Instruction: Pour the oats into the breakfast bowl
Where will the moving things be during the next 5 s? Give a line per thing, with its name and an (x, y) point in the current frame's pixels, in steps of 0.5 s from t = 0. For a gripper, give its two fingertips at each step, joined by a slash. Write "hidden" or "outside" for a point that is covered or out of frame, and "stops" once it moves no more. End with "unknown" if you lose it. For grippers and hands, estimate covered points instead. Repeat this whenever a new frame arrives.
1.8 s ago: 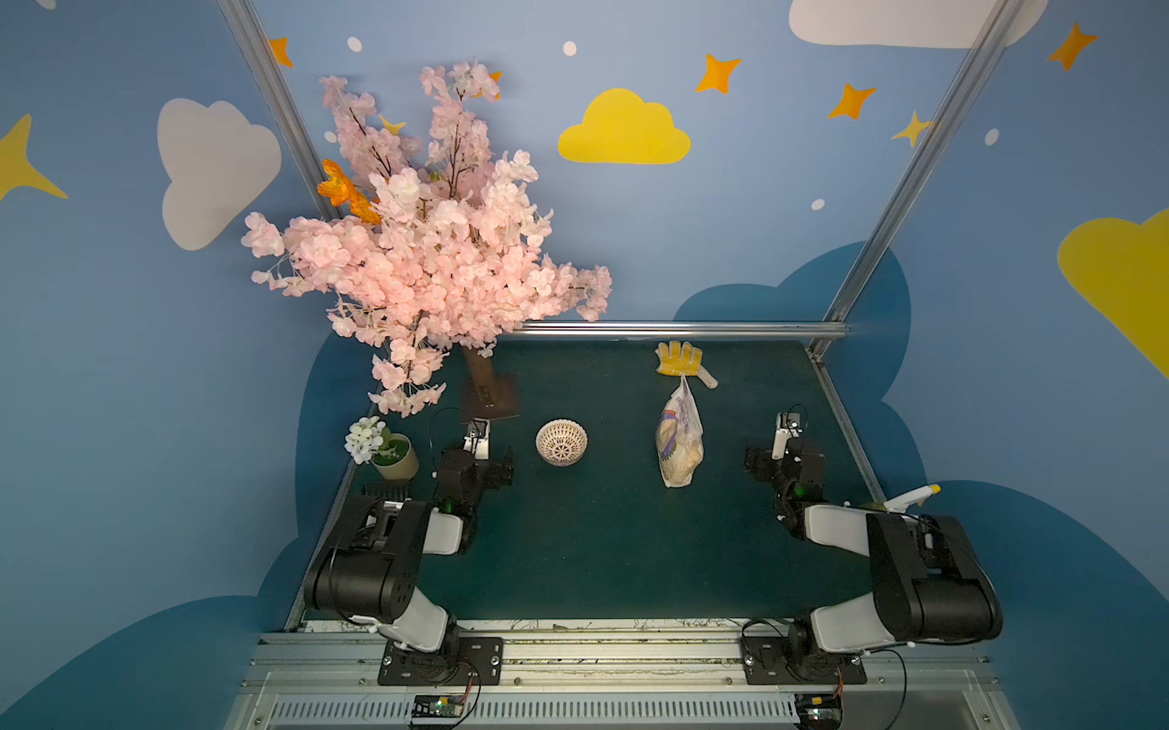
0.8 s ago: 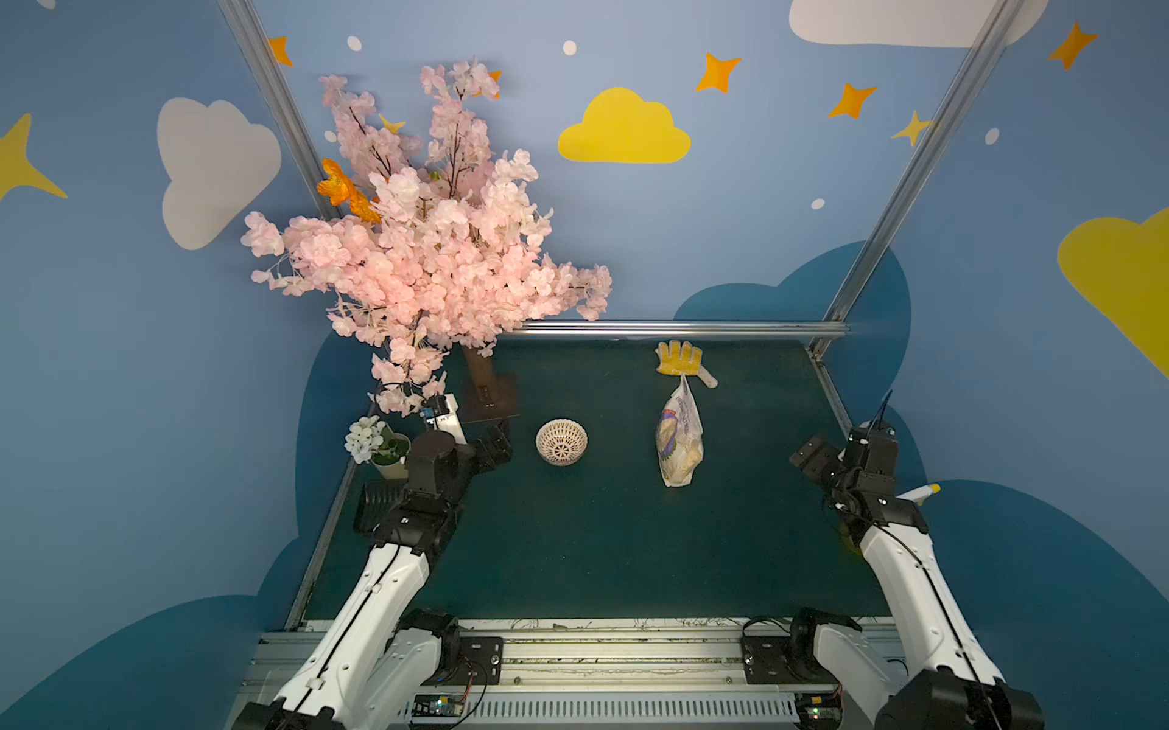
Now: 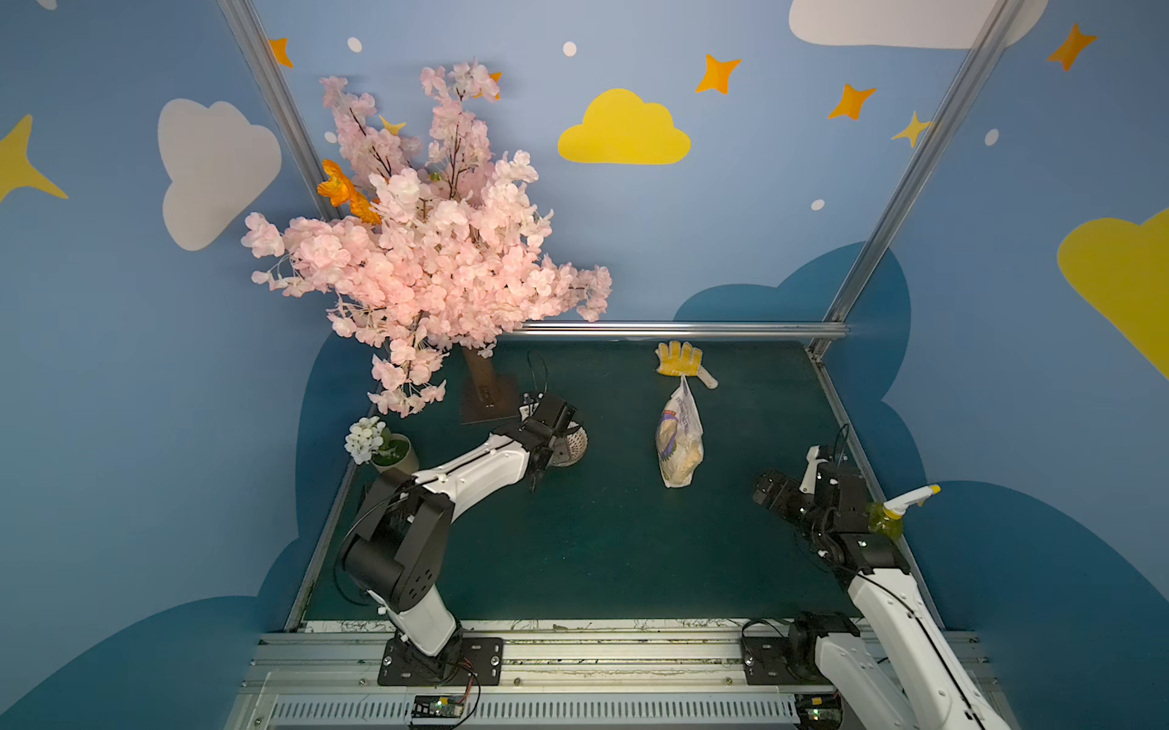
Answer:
white patterned bowl: (561, 442) (563, 442) (586, 500) (604, 542) stops
white and purple oats bag: (680, 436) (680, 436) (680, 436) (680, 436) (680, 436) (685, 453) (694, 483) (697, 508) stops
robot's left gripper: (529, 450)/(558, 440) (536, 448)/(544, 445) (562, 485)/(564, 484) (579, 548)/(581, 548) (560, 536)/(587, 530) (537, 541)/(565, 536) (549, 535)/(577, 531) (565, 529)/(590, 526) (599, 522)/(622, 521) (643, 518)/(664, 516) (639, 524)/(661, 521)
robot's right gripper: (755, 475)/(793, 495) (750, 474)/(788, 493) (743, 477)/(781, 495) (731, 474)/(770, 489) (697, 419)/(737, 420) (691, 406)/(691, 406) (705, 446)/(705, 446) (709, 488)/(710, 488) (736, 475)/(751, 476) (730, 495)/(745, 498) (710, 482)/(718, 484)

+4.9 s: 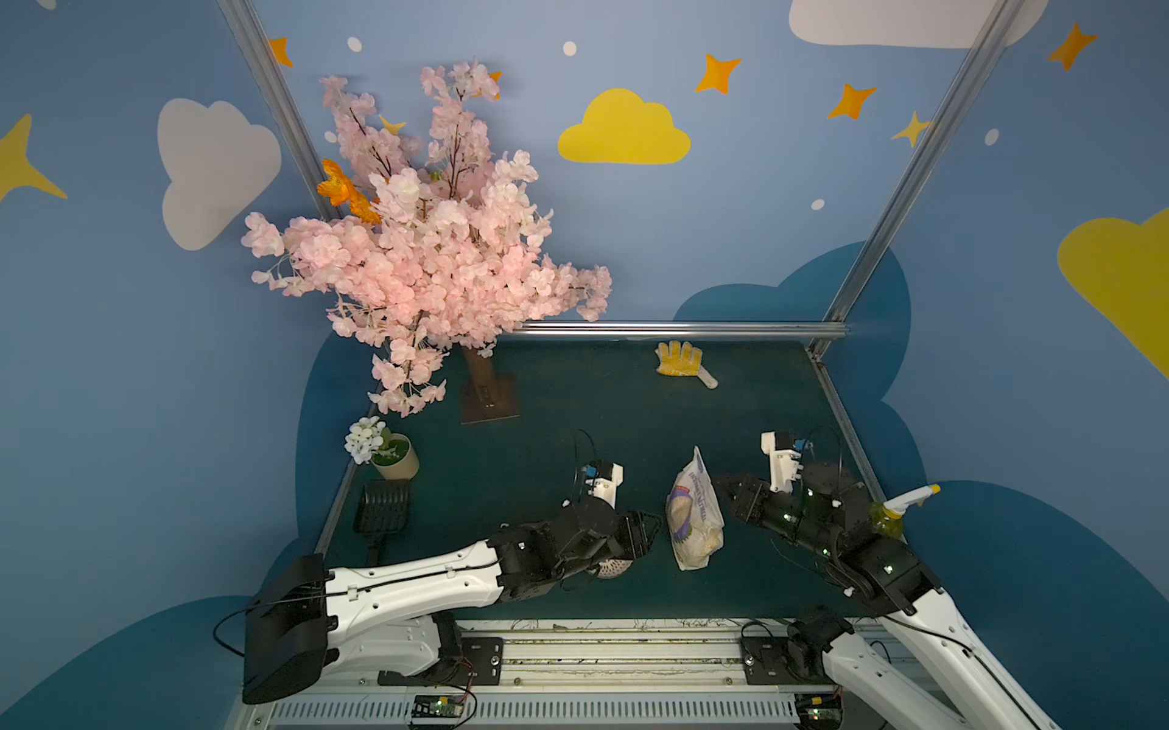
robot's left gripper: (639, 524)/(660, 521) (638, 523)/(660, 520) (638, 523)/(660, 520) (639, 523)/(662, 520) (675, 491)/(696, 488) (690, 491)/(708, 487) (695, 487)/(713, 483) stops

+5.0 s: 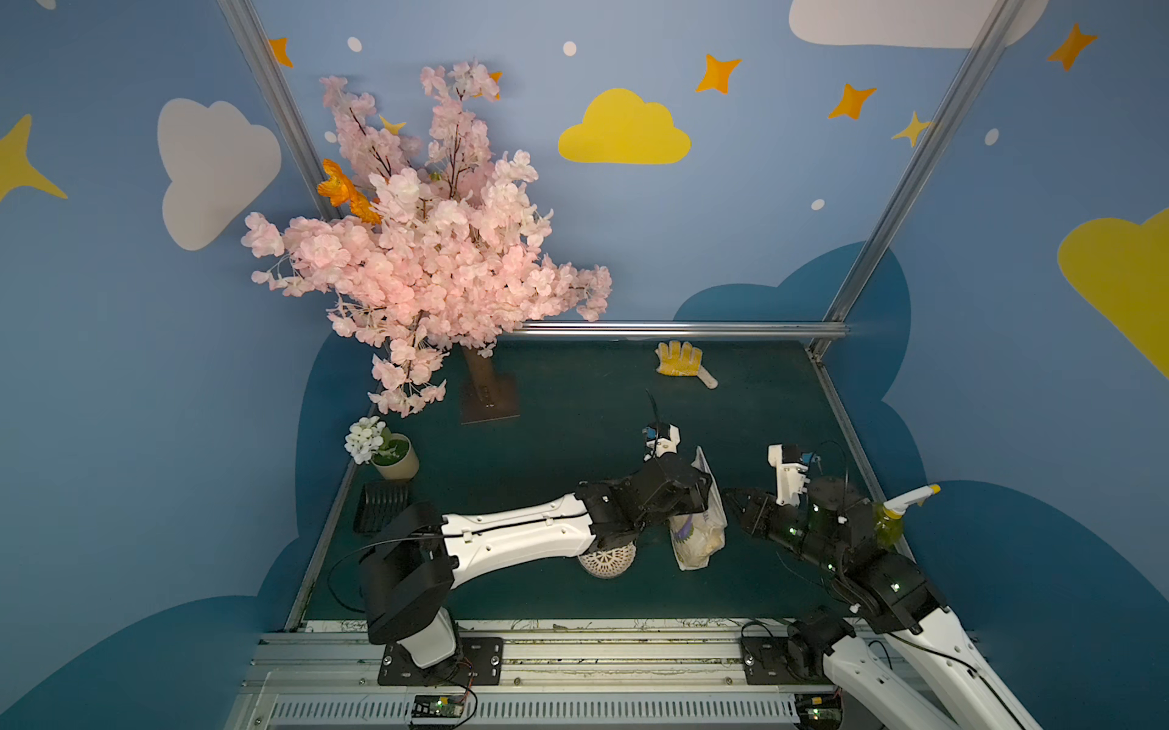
white and purple oats bag: (698, 513) (698, 513) (698, 512) (701, 510) (703, 508) (702, 509) (699, 503) (684, 483) (666, 465) stops
robot's left gripper: (698, 482)/(710, 479) (699, 483)/(710, 480) (704, 480)/(713, 478) (705, 477)/(705, 477) (697, 483)/(702, 482) (693, 477)/(715, 475) (700, 480)/(701, 480) (680, 444)/(680, 444) (665, 436)/(665, 436) stops
robot's right gripper: (721, 490)/(726, 491) (716, 495)/(718, 495) (717, 494)/(717, 494) (736, 489)/(736, 489) (735, 485)/(741, 485) (730, 485)/(740, 485) (732, 481)/(732, 481) (714, 437)/(714, 437) (691, 440)/(726, 441) (678, 520)/(716, 512) (655, 510)/(693, 497)

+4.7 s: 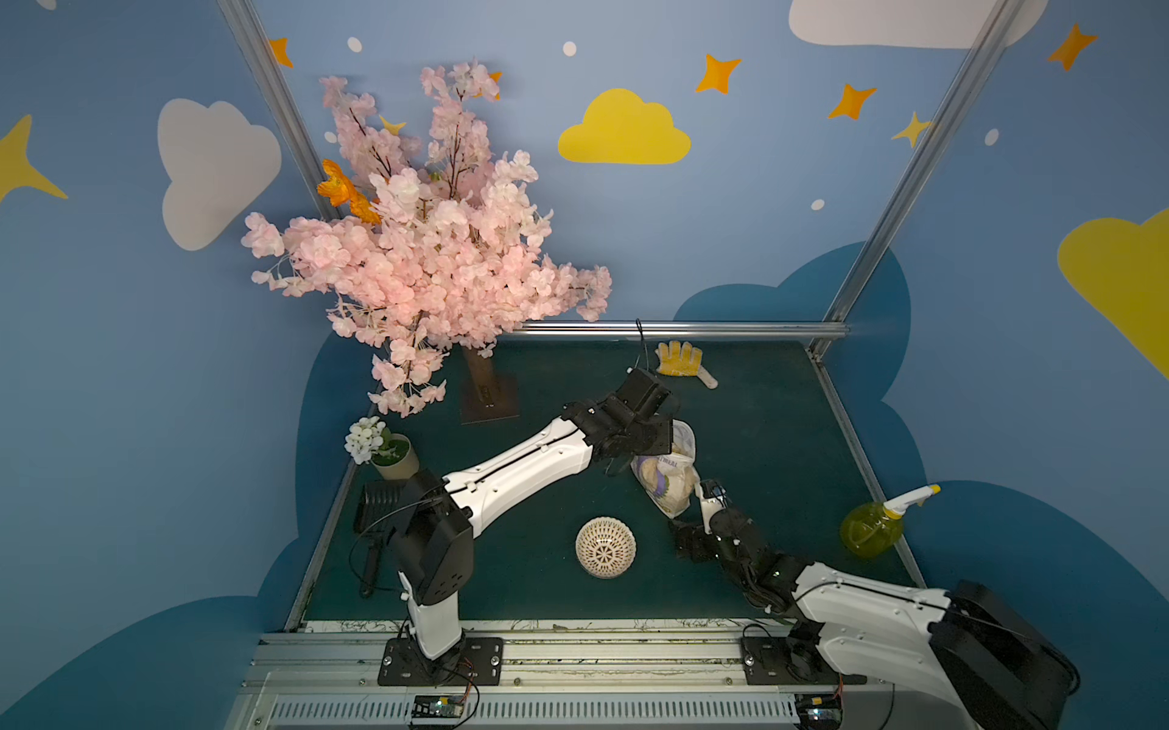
white and purple oats bag: (665, 465) (659, 459) (651, 454) (640, 454) (642, 450) (642, 459) (644, 482) (663, 504) (667, 516) stops
robot's left gripper: (664, 437)/(664, 437) (661, 438)/(661, 437) (657, 436)/(657, 436) (642, 437)/(642, 437) (614, 438)/(625, 437) (586, 442)/(610, 440) (557, 456)/(587, 454) (562, 483)/(591, 478) (583, 505)/(610, 498) (583, 525)/(609, 513) (594, 526)/(616, 514)
robot's right gripper: (671, 521)/(709, 511) (651, 499)/(688, 486) (645, 488)/(676, 473) (644, 481)/(650, 477) (647, 474)/(655, 467) (670, 486)/(678, 477) (678, 502)/(684, 491) (703, 514)/(706, 502) stops

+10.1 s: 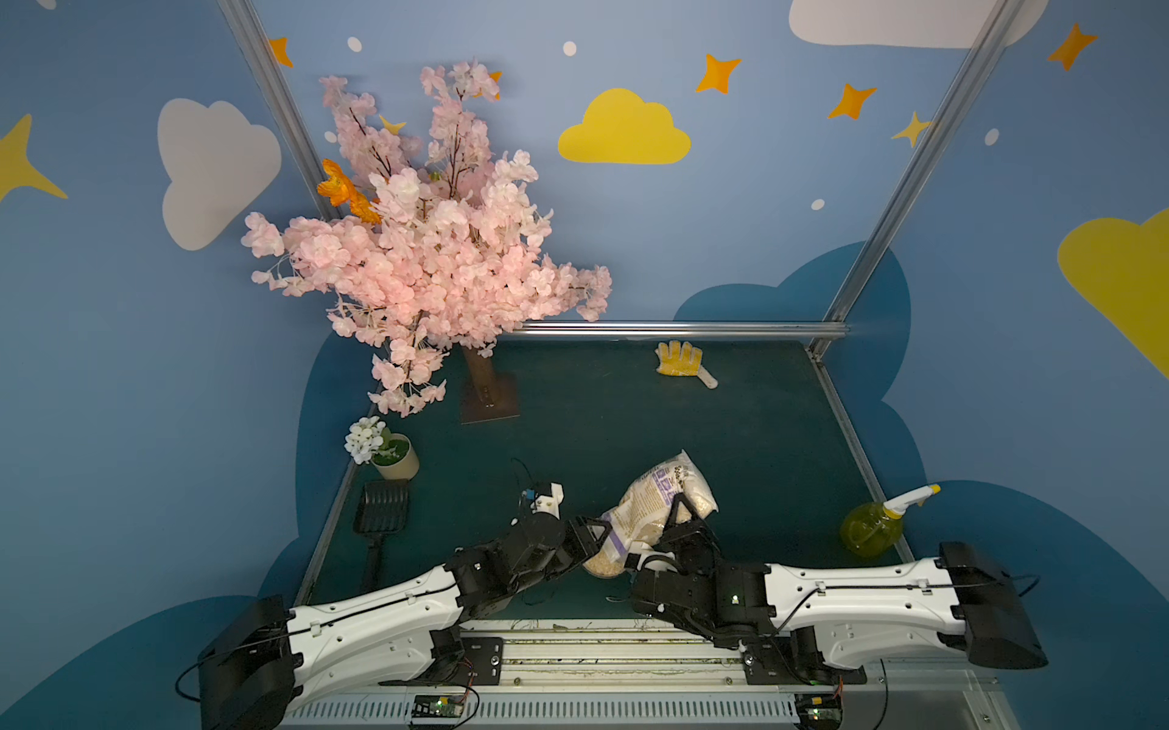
white and purple oats bag: (659, 506) (665, 509) (674, 518) (681, 518) (686, 493) (698, 452) (676, 477) (660, 483) (663, 494) stops
robot's left gripper: (598, 537)/(610, 526) (598, 536)/(610, 526) (597, 532)/(608, 521) (588, 529)/(599, 518) (580, 507)/(597, 496) (584, 498)/(605, 489) (620, 481)/(643, 472) (621, 488)/(644, 480) (616, 498)/(638, 488) (600, 505)/(623, 495) (588, 514)/(615, 511)
robot's right gripper: (688, 504)/(682, 497) (694, 507)/(690, 500) (707, 517)/(704, 508) (716, 518)/(716, 508) (721, 506)/(727, 495) (706, 488)/(717, 484) (683, 510)/(692, 507) (661, 516)/(670, 511) (650, 523)/(679, 508) (674, 522)/(713, 502) (682, 490)/(724, 457)

